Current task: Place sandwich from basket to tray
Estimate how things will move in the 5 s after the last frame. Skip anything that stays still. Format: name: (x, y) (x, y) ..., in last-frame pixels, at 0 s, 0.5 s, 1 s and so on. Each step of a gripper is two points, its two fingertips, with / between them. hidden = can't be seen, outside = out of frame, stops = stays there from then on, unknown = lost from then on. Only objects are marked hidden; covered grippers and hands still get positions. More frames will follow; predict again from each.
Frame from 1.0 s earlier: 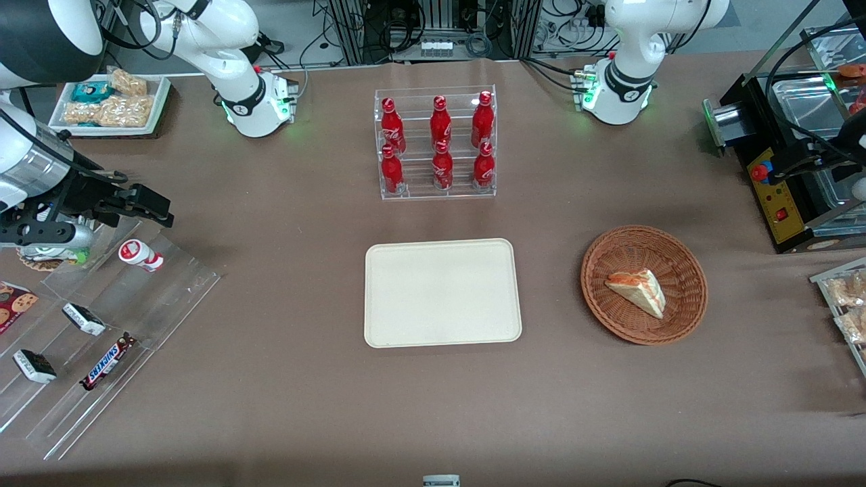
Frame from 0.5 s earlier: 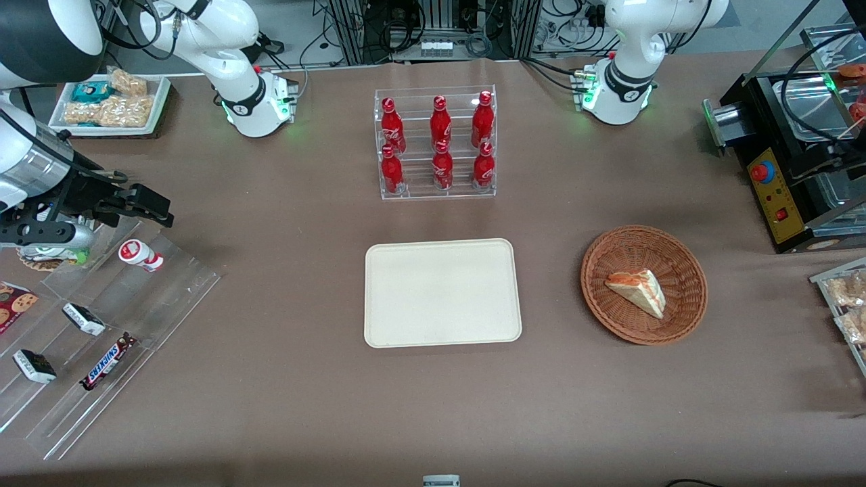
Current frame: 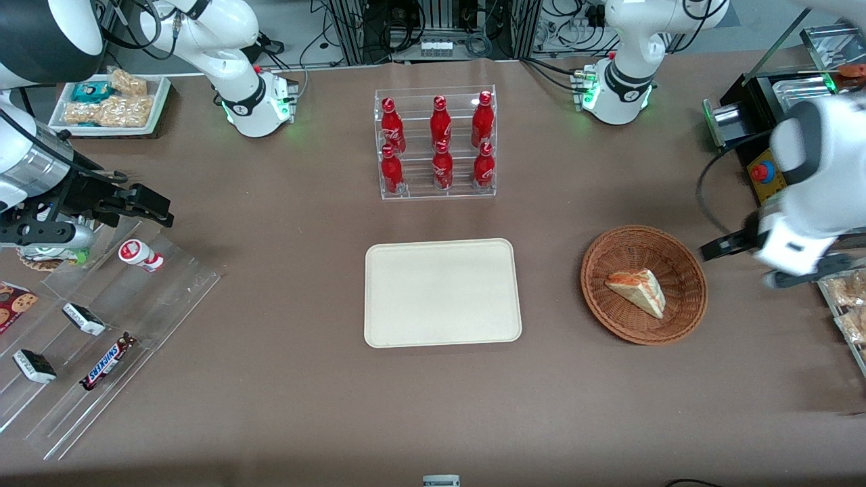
triangular sandwich: (639, 291) (639, 291) (639, 291) (639, 291) (640, 297) (546, 292) (448, 287) stops
gripper: (704, 257)/(746, 243) (658, 291)/(678, 262) (647, 296)/(664, 265) (631, 296)/(648, 268) (639, 295)/(647, 284) (522, 261)/(534, 256) (444, 268)/(451, 267) (438, 275)/(455, 273) (481, 285)/(523, 271) (670, 242)/(714, 214) (742, 173)/(795, 162)

